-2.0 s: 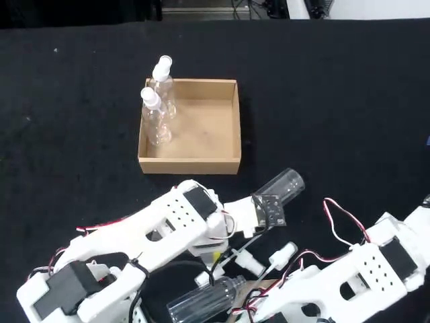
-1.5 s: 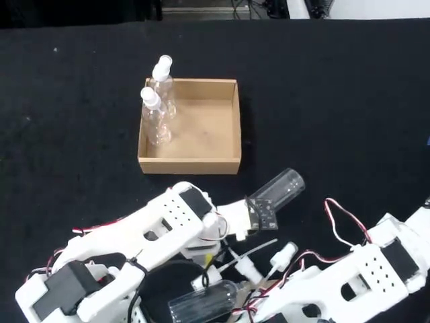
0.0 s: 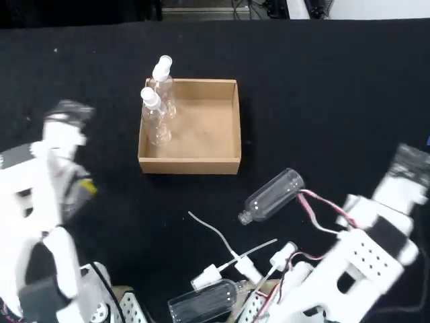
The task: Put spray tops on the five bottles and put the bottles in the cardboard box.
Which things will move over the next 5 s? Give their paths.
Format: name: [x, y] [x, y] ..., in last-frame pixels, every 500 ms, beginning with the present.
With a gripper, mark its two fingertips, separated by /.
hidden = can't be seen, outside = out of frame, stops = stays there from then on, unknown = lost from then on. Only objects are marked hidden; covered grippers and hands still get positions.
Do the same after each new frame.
clear plastic bottle: [73, 200] hidden hidden [9, 210] hidden hidden hidden hidden hidden hidden hidden
clear plastic bottle: [273, 196] [273, 196] [270, 192] [268, 189] [267, 186] [267, 183] stops
white spray top with straight tube: [221, 269] [221, 269] [221, 269] [221, 269] [221, 269] [221, 269] [221, 269] [221, 269] [221, 269] [218, 269] [201, 256]
left gripper: [69, 172]/[95, 192] [13, 183]/[40, 205] [10, 193]/[37, 213] [9, 197]/[36, 216] [12, 192]/[38, 212] [15, 187]/[41, 208] [17, 184]/[42, 205] outside outside outside outside
right gripper: [366, 219]/[393, 232] [286, 205]/[316, 205] [280, 207]/[309, 207] [271, 213]/[299, 210] [258, 224]/[282, 213] [245, 234]/[265, 217] [230, 247]/[247, 224] [215, 262]/[225, 238] [200, 277]/[204, 252] [205, 286]/[207, 262] [194, 279]/[186, 264]

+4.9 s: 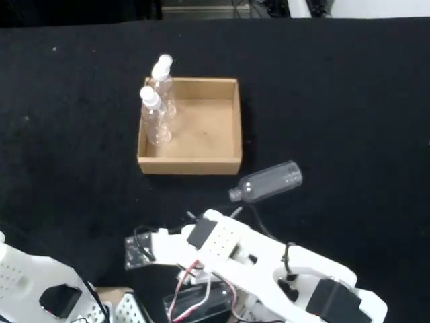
clear plastic bottle: hidden hidden hidden hidden hidden [38, 191] [68, 175] [112, 166] [151, 176] [162, 173] [164, 170]
white spray top with straight tube: [202, 256] [200, 256] [194, 259] hidden [176, 143] [202, 95] [229, 71] [236, 66] [202, 79] [178, 83] [176, 84]
left gripper: outside outside outside outside [0, 184]/[13, 203] [17, 158]/[46, 169] [48, 140]/[83, 143] [94, 140]/[134, 143] [139, 148]/[177, 160] [154, 142]/[189, 161] [156, 138]/[190, 158]
right gripper: [195, 279]/[187, 264] [192, 280]/[184, 265] [185, 278]/[177, 264] [178, 234]/[181, 222] [166, 161]/[184, 150] [187, 79]/[213, 75] [215, 48]/[248, 50] [222, 43]/[256, 46] [187, 59]/[223, 58] [161, 64]/[195, 60] [159, 65]/[191, 61]

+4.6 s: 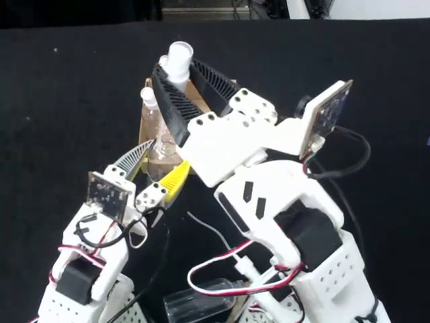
clear plastic bottle: [163, 172] [164, 170] [165, 167] [166, 165] [169, 161] [168, 148] [167, 139] [169, 141] [169, 143] [161, 145] [152, 147]
white spray top with straight tube: [174, 83] [176, 85] [178, 87] [178, 93] [174, 120] [165, 129] [160, 130] [163, 131] [164, 131] [157, 130] [150, 128]
left gripper: [155, 140]/[189, 160] [157, 138]/[190, 158] [158, 136]/[191, 156] [159, 134]/[193, 153] [155, 131]/[195, 145] [150, 124]/[194, 136] [147, 118]/[193, 130] [151, 120]/[195, 132] [152, 121]/[194, 133] [145, 121]/[185, 132] [138, 122]/[176, 131]
right gripper: [157, 64]/[190, 59] [160, 66]/[192, 61] [162, 67]/[193, 63] [163, 74]/[193, 70] [155, 103]/[186, 94] [187, 116]/[217, 99] [232, 126]/[259, 106] [269, 144]/[287, 129] [298, 159]/[309, 148] [297, 159]/[308, 151] [296, 160]/[306, 153]

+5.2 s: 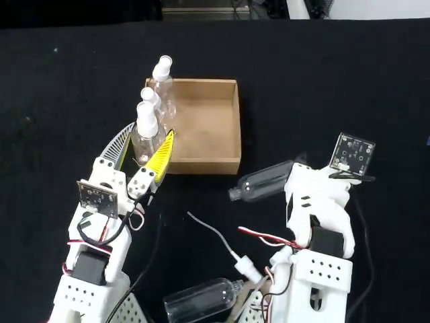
clear plastic bottle: [149, 147] [114, 139] [78, 131] [86, 127] [128, 143] [147, 147] [153, 142] [156, 138] [156, 135] [152, 133] [152, 137]
white spray top with straight tube: [147, 128] [107, 120] [67, 113] [75, 99] [117, 115] [136, 119] [144, 114] [150, 108] [149, 106] [145, 106] [146, 111]
left gripper: [135, 122]/[173, 131] [95, 117]/[134, 118] [54, 113]/[95, 106] [63, 102]/[102, 96] [106, 117]/[143, 116] [126, 121]/[163, 121] [133, 114]/[171, 116] [140, 109]/[175, 112] [139, 108]/[173, 110] [136, 107]/[169, 108] [136, 112]/[169, 113]

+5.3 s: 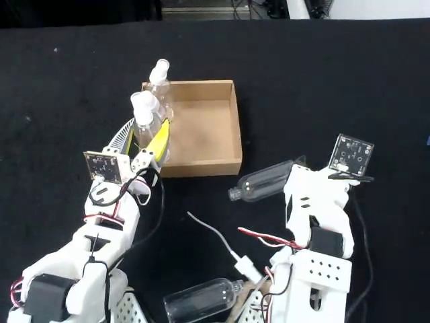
white spray top with straight tube: [144, 117] [146, 120] [146, 121] [148, 128] [148, 130] stops
left gripper: [135, 118]/[167, 119] [136, 121]/[168, 123] [136, 122]/[169, 124] [138, 127]/[170, 130] [139, 130]/[170, 132] [138, 131]/[170, 133] [135, 131]/[170, 134] [131, 133]/[168, 135] [124, 137]/[163, 139] [117, 142]/[157, 143] [103, 153]/[144, 155]
right gripper: [295, 161]/[304, 155] [295, 161]/[304, 155] [295, 161]/[304, 155] [295, 161]/[304, 155] [295, 161]/[304, 155] [295, 161]/[304, 155] [295, 161]/[304, 155] [295, 161]/[304, 155] [295, 161]/[304, 155] [295, 161]/[304, 155] [288, 170]/[305, 160]

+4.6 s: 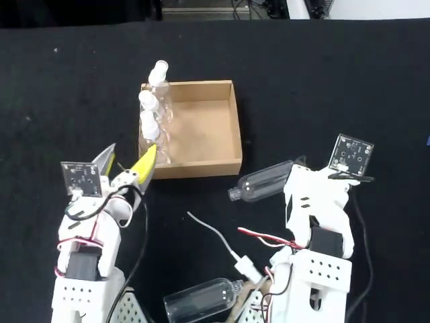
clear plastic bottle: [267, 182] [267, 182] [267, 182] [267, 185] [267, 189] [267, 192] [301, 205] [308, 220] [305, 224] [332, 228] [367, 234]
left gripper: [116, 143]/[156, 144] [100, 156]/[141, 158] [84, 169]/[126, 173] [82, 183]/[125, 188] [84, 198]/[127, 204] [86, 212]/[129, 220] [91, 221]/[131, 236] [109, 245]/[145, 264] [119, 257]/[154, 278] [150, 255]/[180, 275] [187, 250]/[211, 270]
right gripper: [295, 161]/[304, 155] [287, 172]/[305, 161] [278, 183]/[306, 167] [275, 191]/[298, 171] [272, 198]/[288, 175] [269, 206]/[279, 180] [296, 217]/[313, 196] [300, 230]/[320, 212] [296, 234]/[318, 216] [323, 237]/[345, 222] [356, 240]/[380, 229]

